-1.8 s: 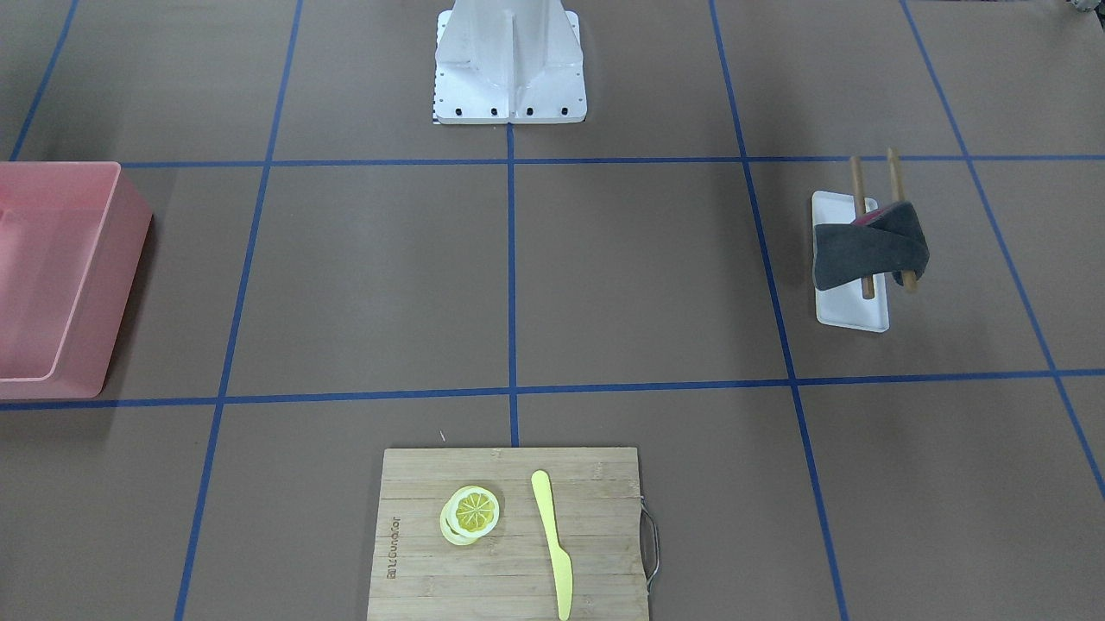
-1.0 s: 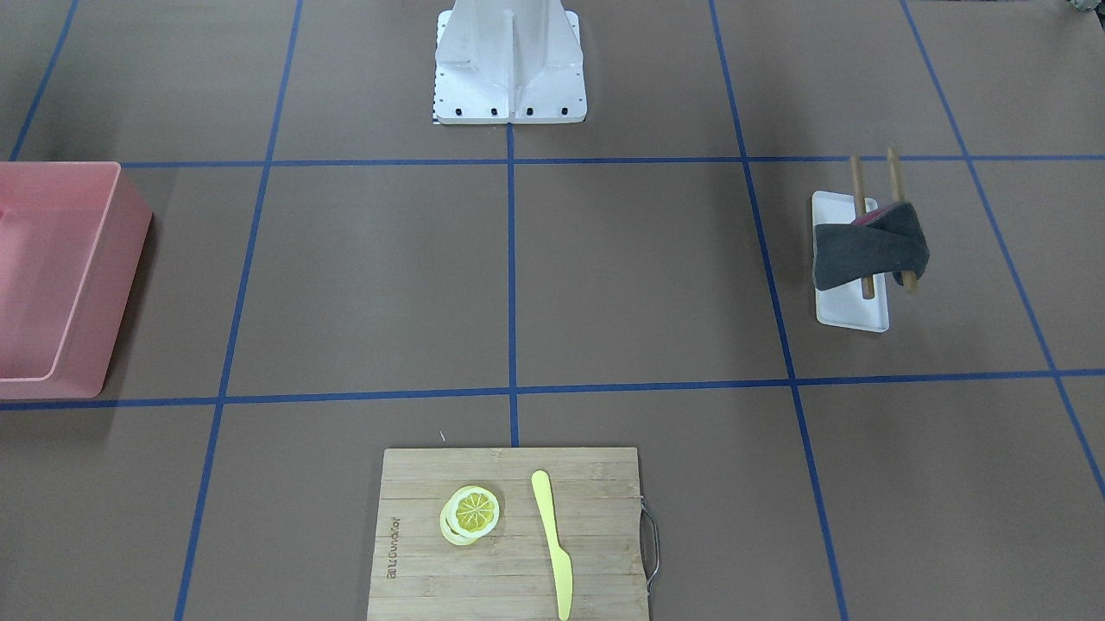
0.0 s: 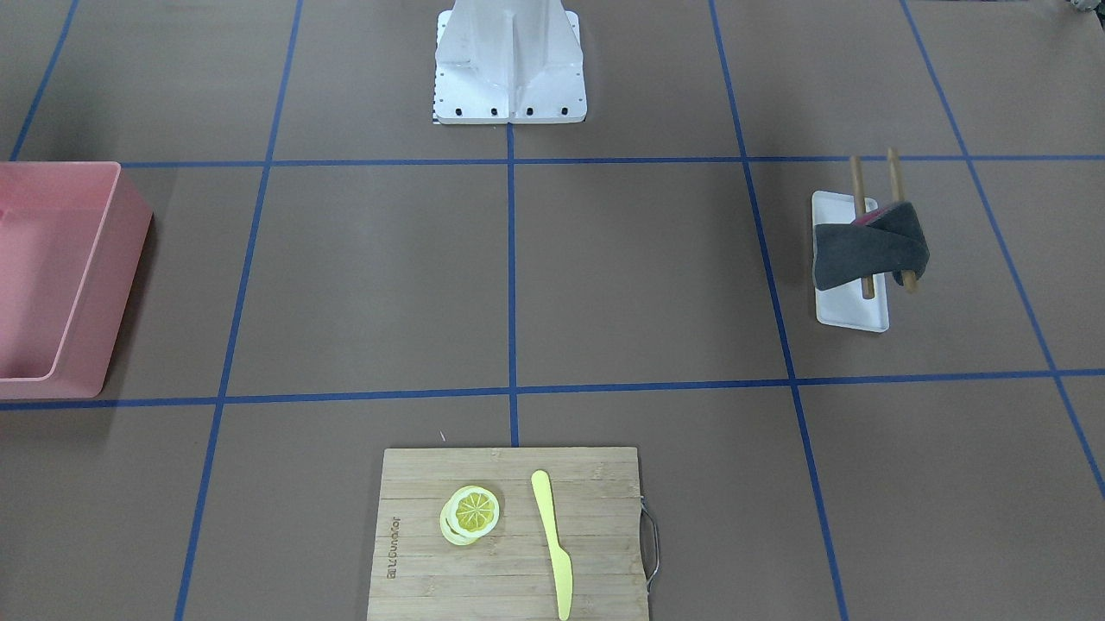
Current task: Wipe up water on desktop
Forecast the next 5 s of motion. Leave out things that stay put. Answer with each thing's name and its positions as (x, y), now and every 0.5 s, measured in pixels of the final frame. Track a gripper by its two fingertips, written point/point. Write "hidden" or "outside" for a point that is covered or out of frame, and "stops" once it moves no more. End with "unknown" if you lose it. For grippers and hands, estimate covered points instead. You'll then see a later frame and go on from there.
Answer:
dark gray cloth: (870, 247) (870, 247) (870, 247) (870, 247) (869, 247) (869, 247) (834, 257) (769, 278) (704, 298) (633, 291) (581, 260)
robot's left gripper: outside outside (1062, 244)/(1001, 221) (971, 248)/(919, 226) (924, 247)/(901, 236) (912, 246)/(907, 243) (905, 239)/(905, 238) (866, 254)/(866, 254) (755, 270)/(754, 270) (651, 256)/(650, 256) (563, 186)/(562, 186)
robot's right gripper: outside outside outside outside outside outside outside outside (192, 206)/(116, 245) (406, 195)/(342, 234) (483, 188)/(430, 221)

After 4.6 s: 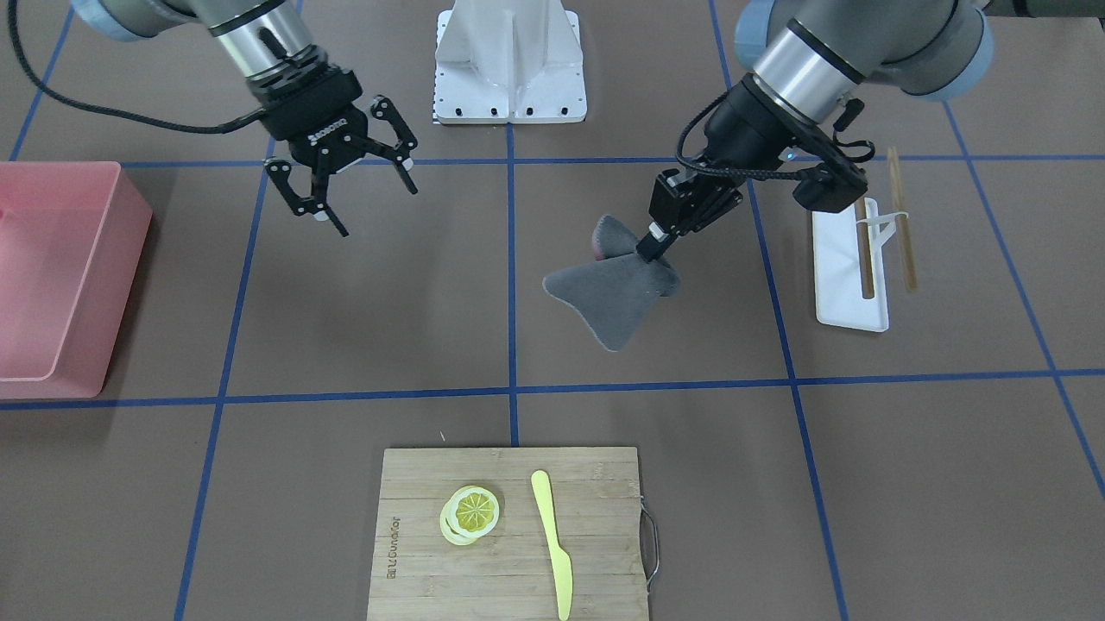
dark gray cloth: (611, 286) (568, 249) (526, 212) (468, 220) (416, 264) (365, 299) (292, 313) (281, 311) (300, 305) (379, 294) (458, 283)
robot's left gripper: (622, 238)/(621, 238) (547, 172)/(546, 172) (529, 157)/(528, 157) (546, 163)/(542, 162) (710, 199)/(659, 179) (981, 239)/(917, 214) outside outside stops
robot's right gripper: (440, 190)/(378, 228) (488, 190)/(439, 220) (478, 202)/(462, 212) (465, 208)/(464, 209) (422, 233)/(420, 233) (317, 271)/(315, 271) (245, 264)/(243, 265) (180, 255)/(179, 255) (344, 274)/(342, 274) (504, 231)/(502, 231) (426, 236)/(424, 236)

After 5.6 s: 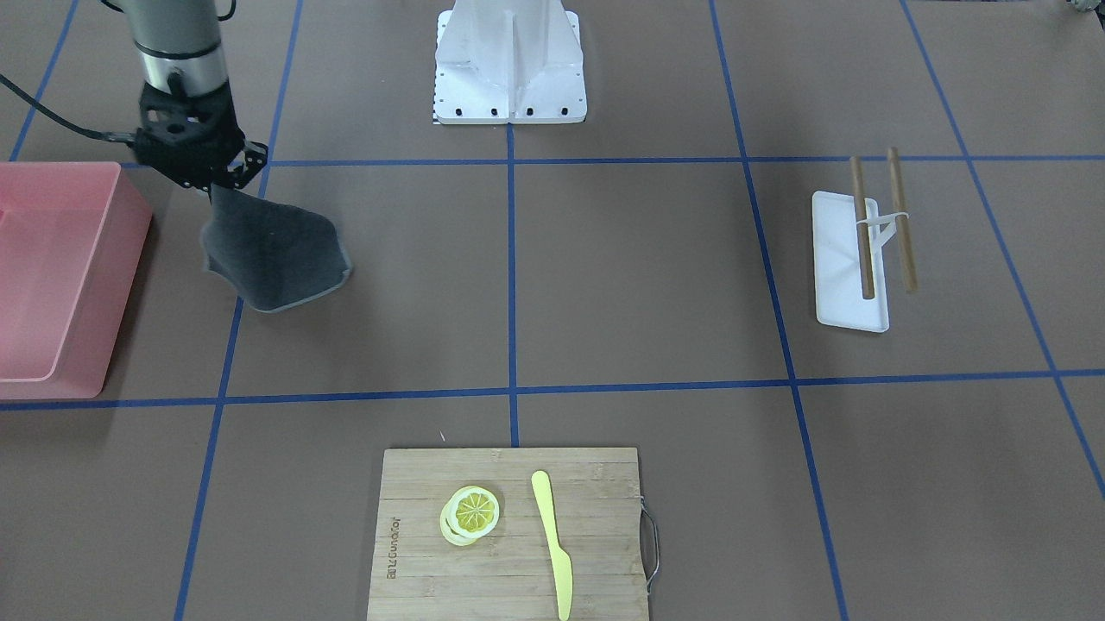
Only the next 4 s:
dark gray cloth: (274, 250) (147, 224) (31, 202) (32, 228) (32, 254) (33, 278) stops
robot's right gripper: (232, 212)/(229, 212) (93, 144)/(90, 145) outside outside outside outside outside outside outside

